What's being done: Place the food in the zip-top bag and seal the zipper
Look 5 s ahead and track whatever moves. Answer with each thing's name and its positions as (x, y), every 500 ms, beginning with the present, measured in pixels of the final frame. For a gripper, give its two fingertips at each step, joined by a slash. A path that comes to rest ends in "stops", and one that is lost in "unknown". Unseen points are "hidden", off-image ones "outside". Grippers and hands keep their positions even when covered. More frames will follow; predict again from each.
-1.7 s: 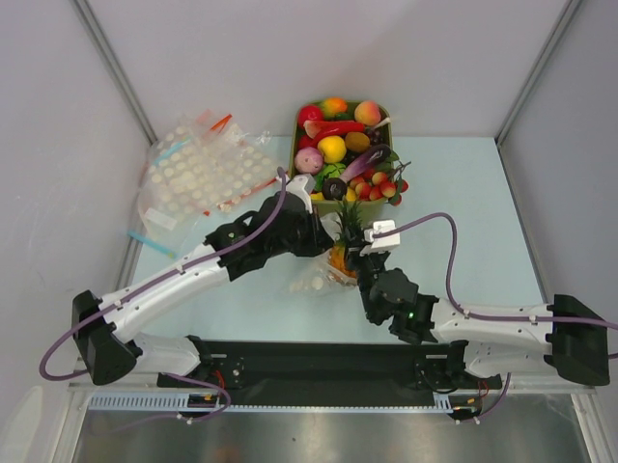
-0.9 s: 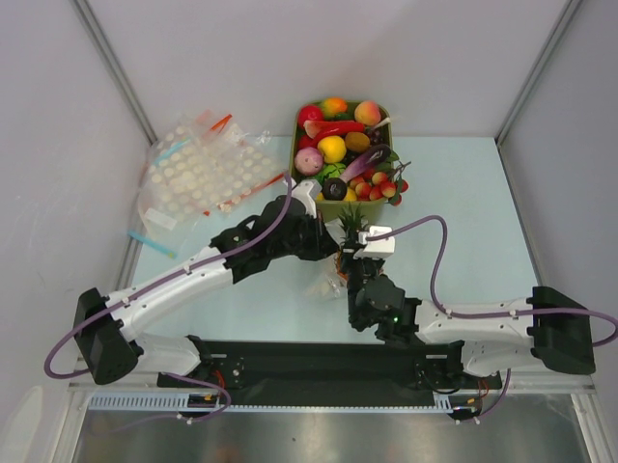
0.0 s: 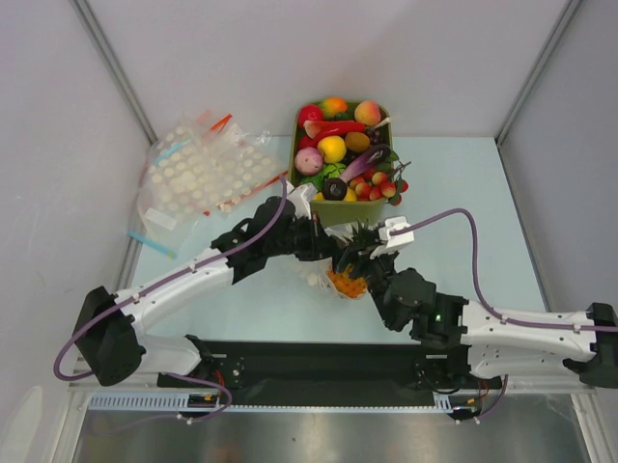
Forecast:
toy pineapple: (352, 266) (346, 263) (340, 259) stops
clear dotted zip-top bag: (327, 260) (320, 257) (312, 253) (309, 251) (309, 250) (309, 250) (310, 251) (311, 251) (312, 251) (315, 250) (321, 248)
robot's left gripper: (340, 251)/(340, 251) (332, 246)/(332, 246) (328, 244)/(328, 244) stops
robot's right gripper: (333, 234)/(362, 228) (336, 234)/(368, 228) (355, 233)/(382, 230) (376, 242)/(389, 244) (366, 272)/(372, 274) (356, 276)/(360, 277) (350, 280)/(355, 281) (351, 277)/(355, 279) (349, 276)/(353, 278) (346, 274)/(350, 274) (345, 272)/(348, 272)

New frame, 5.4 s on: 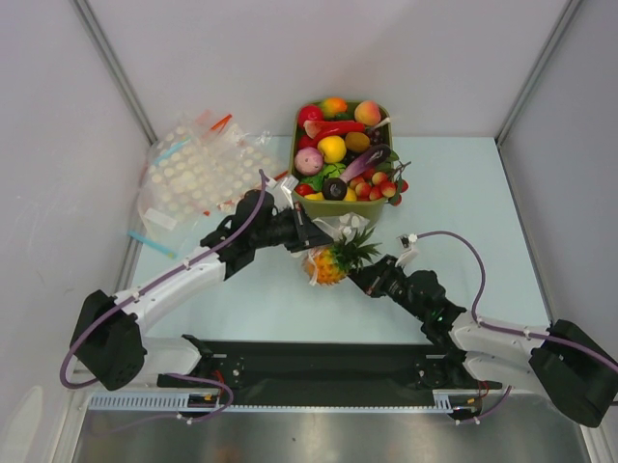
toy pineapple: (337, 260) (343, 265) (353, 272) (366, 280) (359, 280) (345, 279) (333, 277) (328, 273) (327, 269) (319, 252) (307, 251)
clear dotted zip-top bag: (325, 247) (333, 252) (346, 258) (363, 266) (354, 270) (337, 271) (322, 272) (316, 266) (314, 262) (314, 249) (310, 239)
robot's left gripper: (333, 241)/(333, 241) (333, 245)/(333, 245) (354, 260)/(354, 260) (382, 268)/(382, 268) (369, 272)/(369, 272) (340, 273)/(340, 273) (322, 263)/(322, 263) (316, 257)/(316, 257) (315, 258)/(315, 258) (300, 228)/(300, 228) (283, 232)/(283, 232)
robot's right gripper: (346, 270)/(346, 270) (354, 271)/(354, 271) (359, 278)/(359, 278) (379, 289)/(379, 289) (375, 286)/(379, 287) (363, 279)/(372, 279) (360, 283)/(370, 282) (344, 292)/(353, 291) (343, 289)/(343, 289) (355, 246)/(355, 246) (318, 233)/(318, 233)

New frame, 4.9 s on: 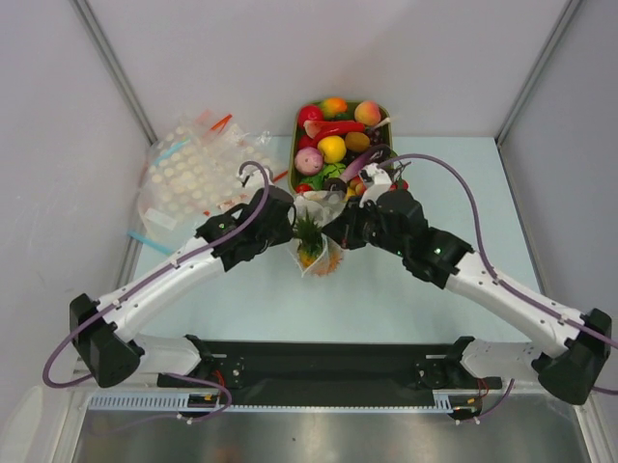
toy pineapple: (315, 249) (288, 256) (263, 266) (277, 266) (290, 264) (289, 264) (297, 259) (304, 260) (268, 260) (266, 270) (274, 265)
clear dotted zip-top bag: (317, 236) (294, 246) (274, 257) (281, 255) (291, 253) (293, 255) (300, 251) (305, 248) (280, 253) (280, 262) (285, 258)
robot's left gripper: (289, 227)/(289, 227) (260, 229)/(260, 229) (266, 234)/(266, 234) (265, 233)/(265, 233) (273, 236)/(273, 236) (271, 235)/(271, 235) (250, 231)/(250, 231) (262, 235)/(262, 235) (251, 233)/(251, 233) (262, 234)/(262, 234) (262, 231)/(262, 231)
robot's right gripper: (324, 229)/(324, 229) (330, 242)/(332, 241) (307, 257)/(326, 249) (305, 258)/(315, 253) (319, 250)/(322, 248) (316, 247)/(337, 238) (314, 256)/(314, 256) (344, 237)/(344, 237) (309, 258)/(324, 250) (329, 235)/(350, 226) (326, 223)/(357, 215)

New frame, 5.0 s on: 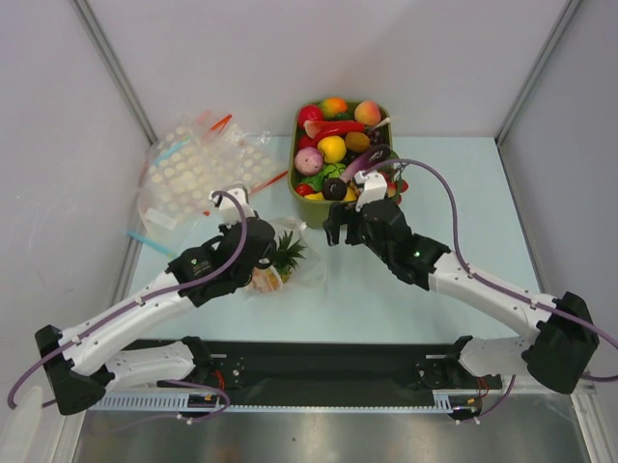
toy pineapple: (274, 264) (276, 262) (276, 262) (276, 262) (276, 262) (276, 263) (277, 266) (278, 268) (276, 268) (282, 274) (285, 275)
dark round fruit: (334, 189) hidden hidden hidden (328, 234) (307, 248) (301, 248) (295, 248) (288, 252) (283, 256) (282, 257)
purple eggplant: (365, 162) (365, 162) (365, 162) (362, 164) (350, 173) stops
robot's left gripper: (262, 231)/(262, 231) (262, 233)/(262, 233) (262, 233)/(262, 233) (262, 235)/(262, 235) (262, 235)/(262, 235) (266, 232)/(266, 232) (273, 233)/(273, 233) (279, 235)/(279, 235) (280, 236)/(280, 236) (273, 238)/(273, 238) (274, 236)/(274, 236)
robot's right gripper: (326, 223)/(357, 215) (311, 195)/(345, 190) (325, 192)/(351, 190) (322, 196)/(345, 193) (322, 244)/(344, 231) (299, 262)/(317, 243) (289, 264)/(307, 245) (287, 259)/(306, 242) (277, 263)/(300, 243) (283, 260)/(302, 244) (279, 277)/(281, 274)

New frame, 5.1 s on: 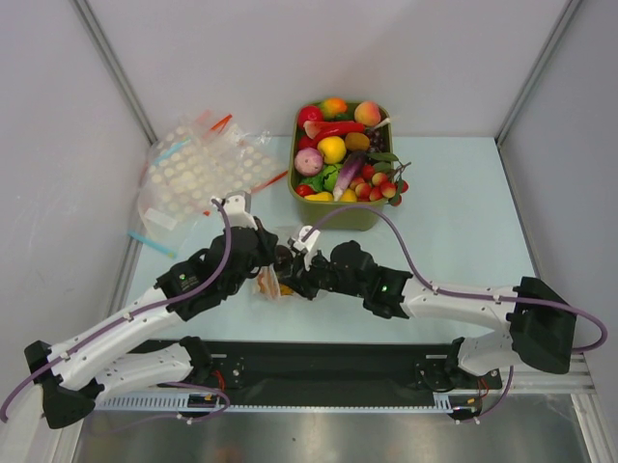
toy pineapple: (285, 275) (294, 268) (297, 265) (293, 267) (272, 266) stops
clear dotted zip-top bag: (289, 265) (295, 261) (296, 259) (293, 258) (277, 258) stops
robot's left gripper: (275, 236)/(275, 236) (282, 237)/(282, 237) (283, 237)/(283, 237) (277, 237)/(277, 237) (249, 235)/(249, 235) (248, 234)/(248, 234) (253, 233)/(253, 233) stops
robot's right gripper: (278, 279)/(280, 277) (281, 262)/(281, 262) (297, 245)/(299, 244) (282, 261)/(288, 255) (320, 232)/(330, 226) (371, 203)/(388, 204) (365, 187)/(391, 193) (404, 169)/(424, 181) (399, 162)/(416, 173) (403, 167)/(403, 167) (408, 158)/(408, 158)

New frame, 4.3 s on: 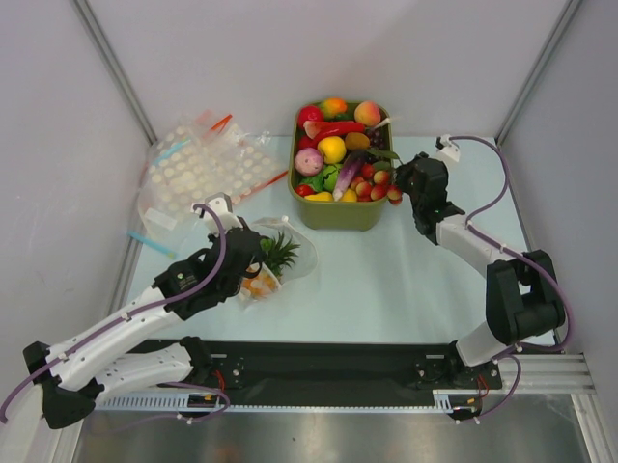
toy pineapple: (268, 266) (268, 266) (268, 266) (268, 266) (277, 268) (286, 269) (292, 271) (292, 274) (285, 272) (283, 272) (278, 274)
clear dotted zip-top bag: (276, 259) (276, 259) (276, 259) (276, 259) (283, 261) (290, 262) (295, 264) (298, 268) (293, 267) stops
red lychee bunch with leaves: (378, 181) (378, 179) (378, 177) (378, 176) (355, 205) (333, 235) (316, 257) (308, 266) (298, 277) (295, 280) (299, 275)
robot's left gripper: (256, 233)/(256, 233) (256, 233)/(256, 233) (256, 234)/(256, 234) (257, 234)/(257, 234) (259, 235)/(259, 235) (266, 235)/(266, 235) (280, 238)/(280, 238) stops
robot's right gripper: (402, 167)/(403, 168) (406, 161)/(406, 161) (403, 158)/(403, 158) (395, 153)/(395, 153) (387, 168)/(387, 168) (336, 209)/(336, 209) (321, 227)/(321, 227) (307, 237)/(307, 237) (293, 251)/(293, 251) (289, 260)/(289, 260) (298, 245)/(298, 245)

